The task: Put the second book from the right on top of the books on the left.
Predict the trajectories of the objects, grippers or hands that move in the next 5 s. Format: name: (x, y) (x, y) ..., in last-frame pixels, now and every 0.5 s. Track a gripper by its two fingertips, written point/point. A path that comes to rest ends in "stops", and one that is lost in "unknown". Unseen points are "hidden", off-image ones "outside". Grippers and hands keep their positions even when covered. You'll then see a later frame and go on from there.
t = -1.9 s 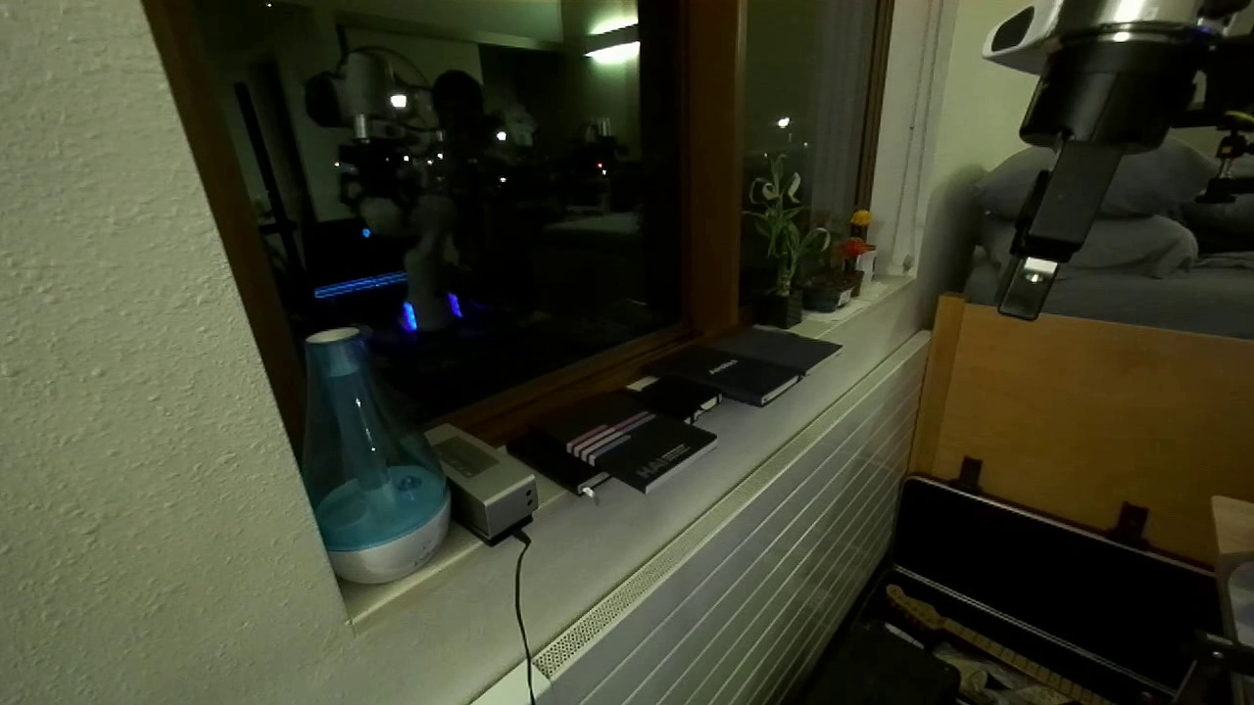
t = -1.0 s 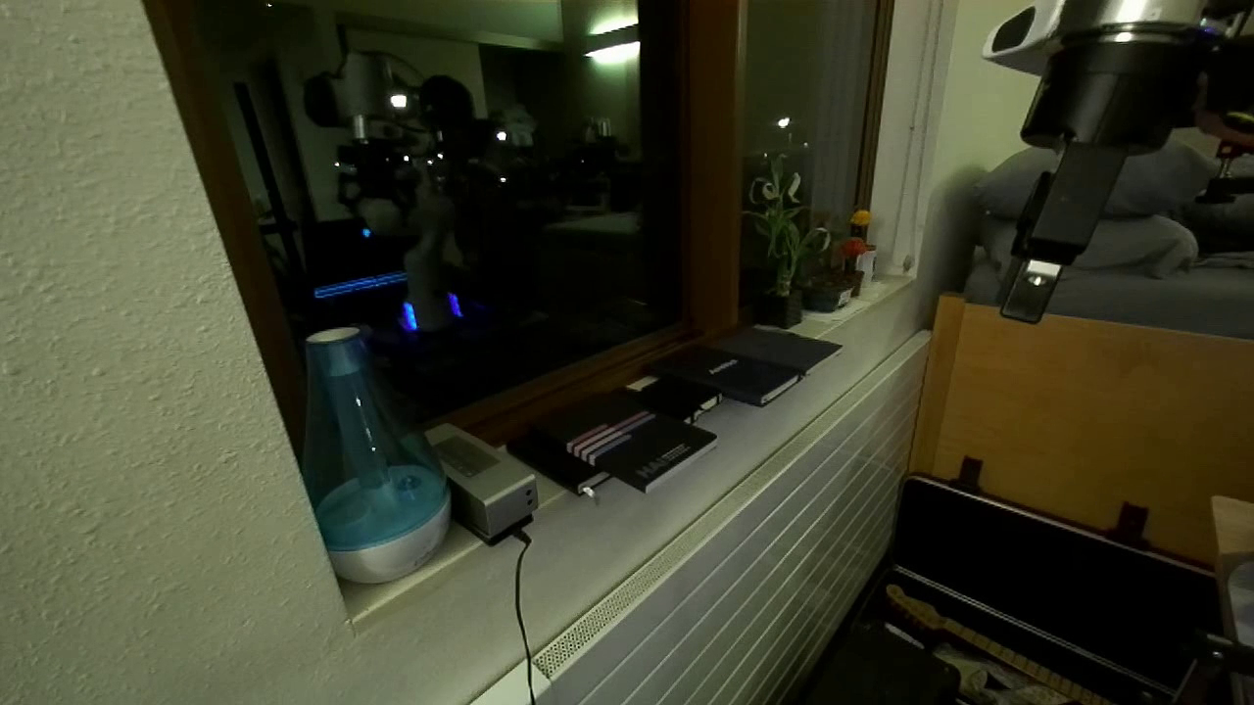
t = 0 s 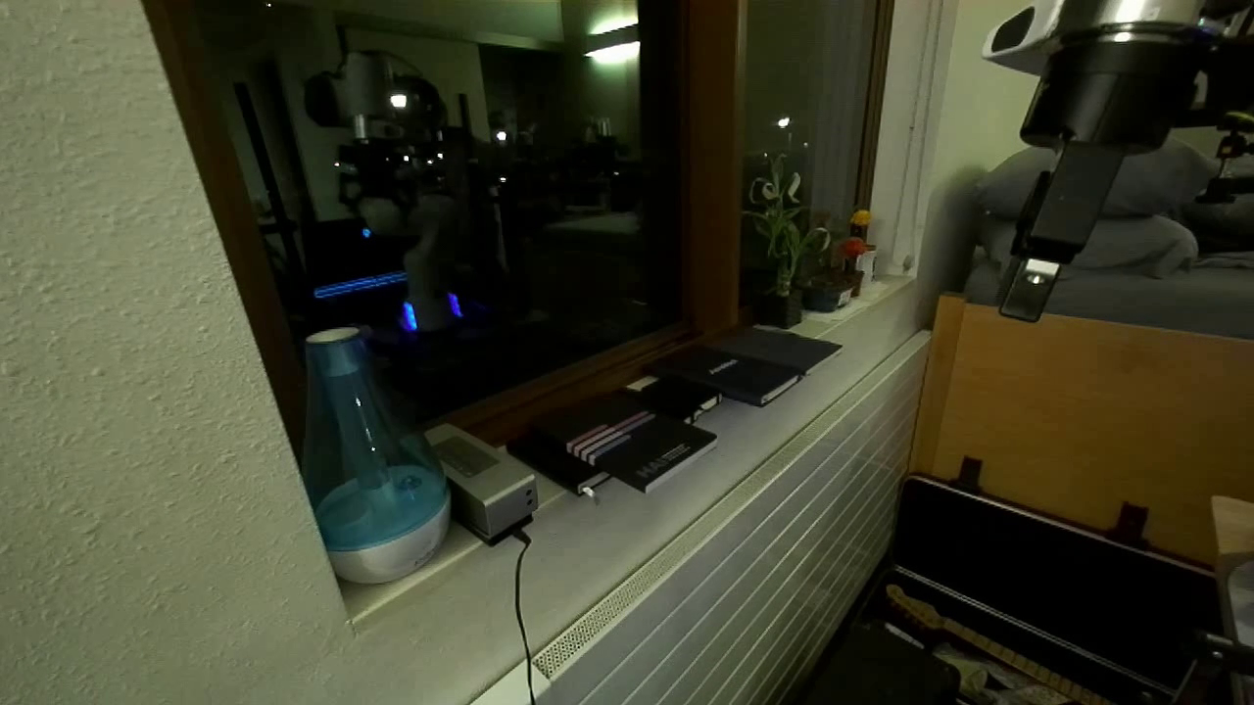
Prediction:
gripper: (1011, 306)/(1016, 319) (1011, 306)/(1016, 319) (1011, 306)/(1016, 319) (1011, 306)/(1016, 319) (1007, 308)/(1007, 322) (990, 338)/(976, 364) (969, 345)/(954, 384) (949, 344)/(937, 398) (930, 356)/(934, 415) (895, 361)/(919, 419) (885, 357)/(910, 415)

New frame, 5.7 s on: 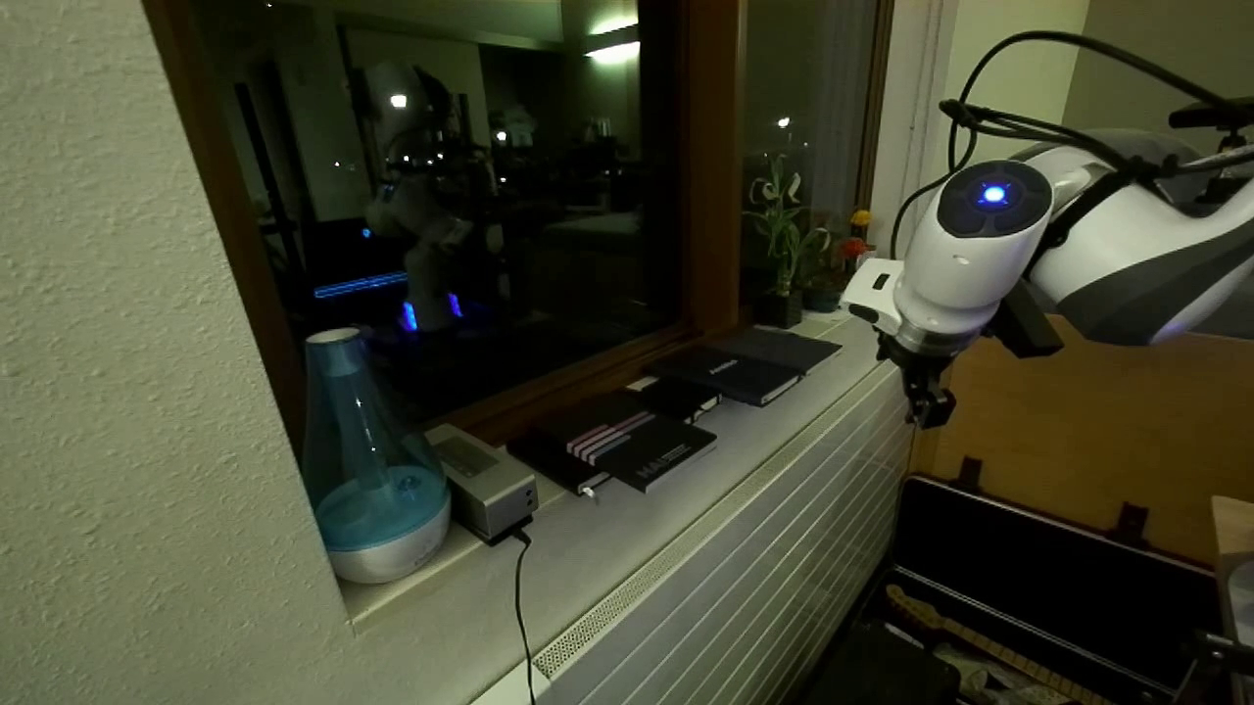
gripper: (885, 357)/(910, 415) (844, 355)/(874, 410) (760, 371)/(790, 421) (736, 374)/(753, 427) (747, 357)/(754, 412) (746, 364)/(752, 419) (746, 364)/(752, 419) (744, 372)/(752, 427) (767, 379)/(772, 435) (778, 367)/(778, 422) (784, 364)/(781, 418)

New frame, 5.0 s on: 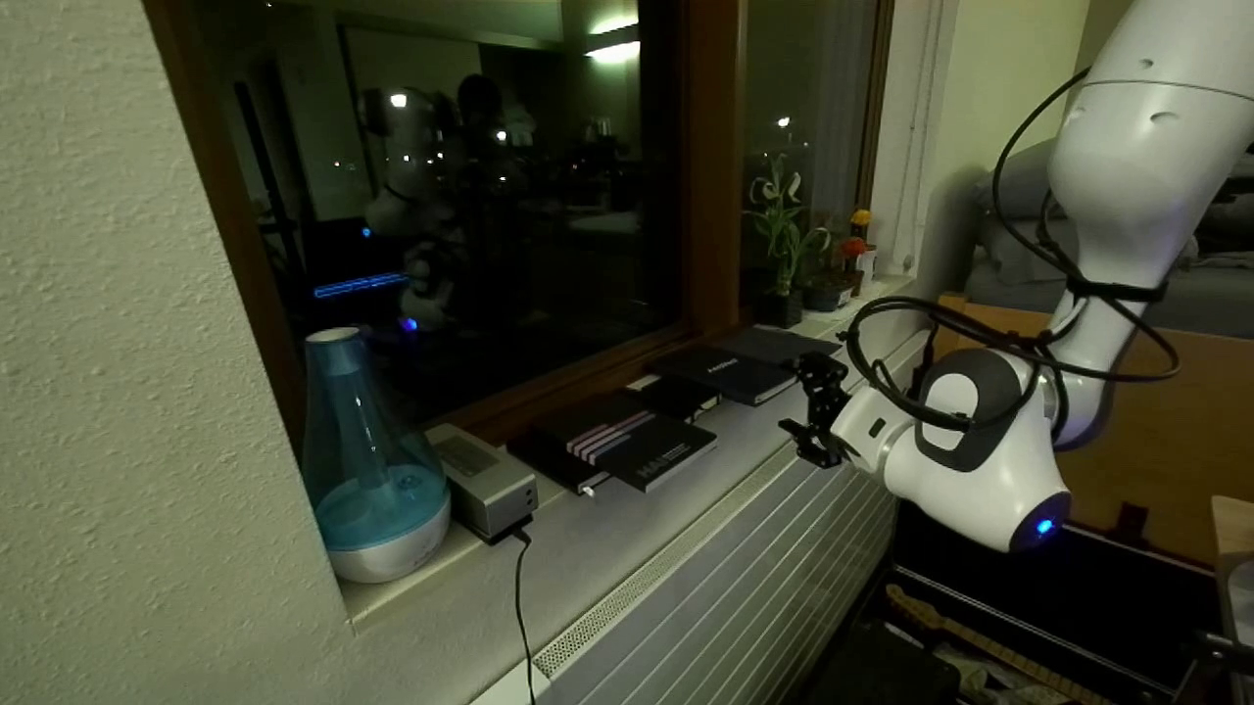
dark navy notebook with white logo: (727, 374) (727, 374) (727, 374) (727, 374) (727, 374) (719, 361) (710, 347) (696, 336) (676, 331) (651, 329) (618, 344)
gripper: (784, 364)/(781, 418) (766, 352)/(762, 405) (748, 359)/(745, 400) (743, 378)/(742, 393) (743, 381)/(742, 391) (745, 379)/(744, 389) (747, 363)/(745, 374) (742, 327)/(740, 339) (719, 327)/(717, 340) (696, 329)/(693, 344) (669, 338)/(667, 354)

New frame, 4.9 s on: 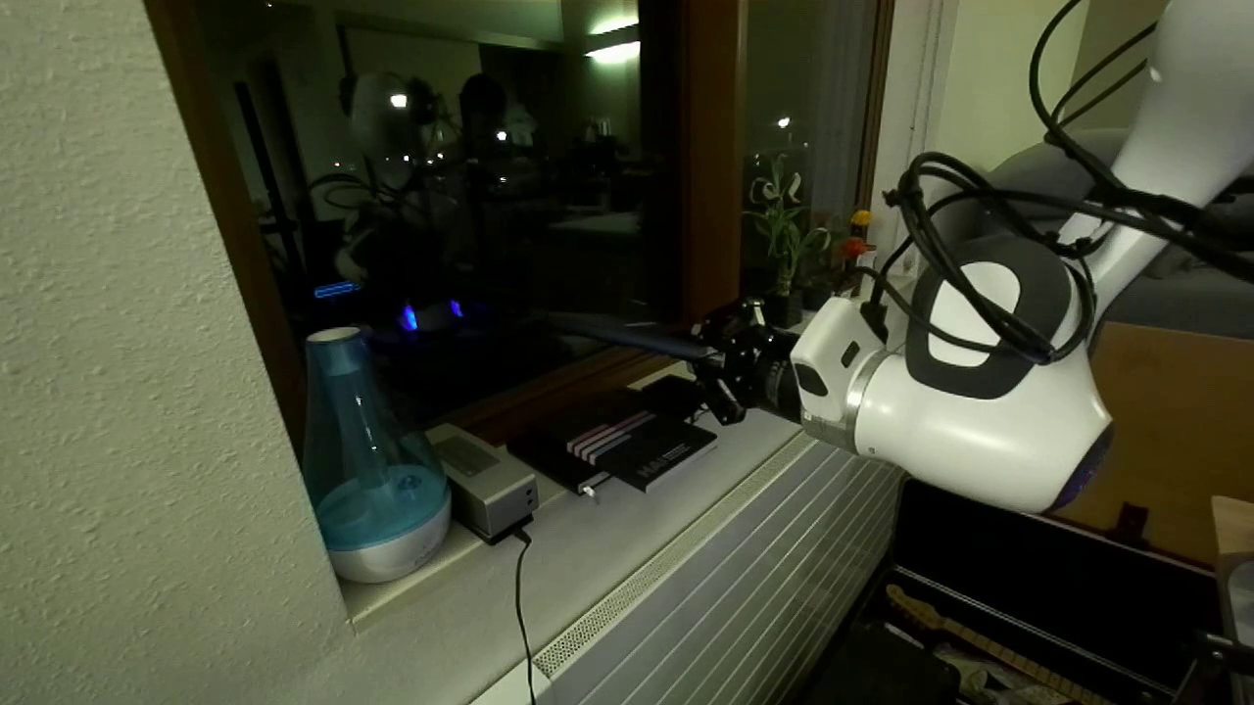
dark navy notebook with white logo: (627, 335) (595, 368) (578, 400) (592, 411) (606, 422) (614, 429) (617, 431) (615, 430) (606, 425) (597, 420) (597, 420)
gripper: (677, 333)/(675, 348) (650, 366)/(648, 382) (632, 393)/(632, 408) (637, 400)/(638, 415) (660, 426)/(662, 440) (669, 424)/(674, 451) (671, 404)/(681, 461) (666, 409)/(675, 459) (653, 410)/(657, 432) (650, 402)/(654, 422) (660, 374)/(666, 425)

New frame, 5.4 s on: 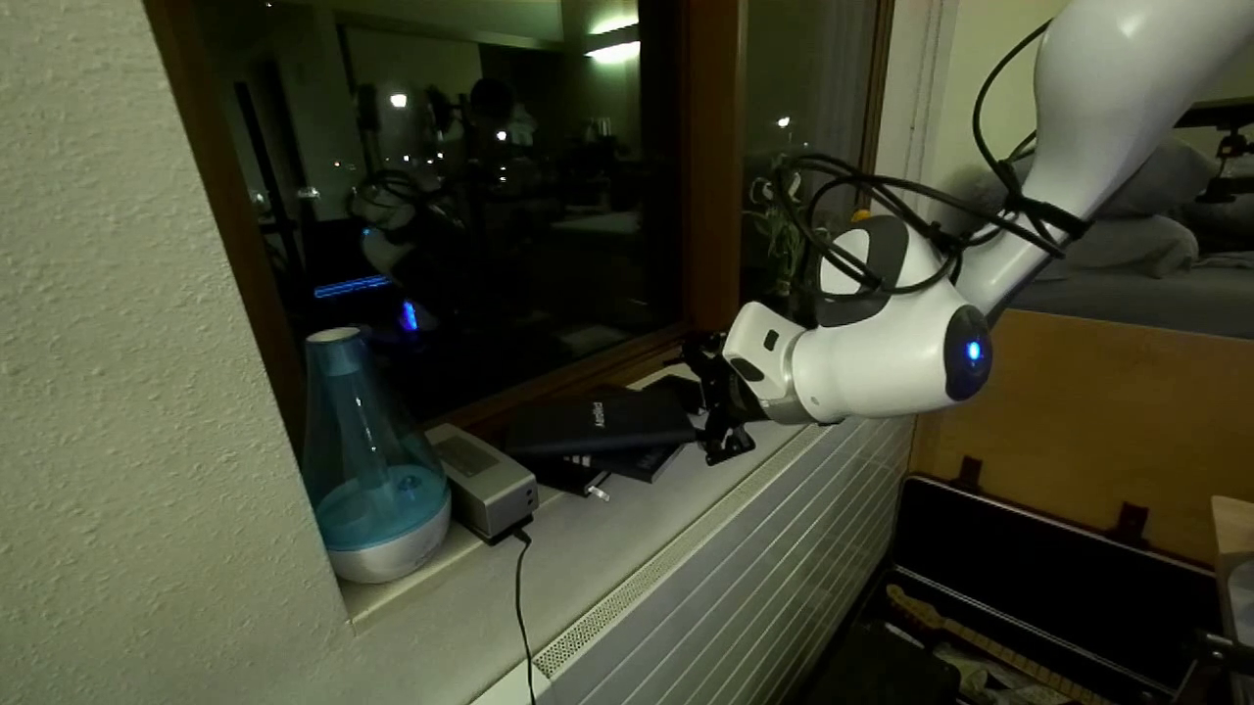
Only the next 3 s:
gripper: (669, 366)/(681, 431) (690, 359)/(707, 424) (702, 350)/(721, 416) (731, 373)/(750, 441) (761, 379)/(771, 449) (772, 384)/(777, 452) (772, 389)/(777, 457)

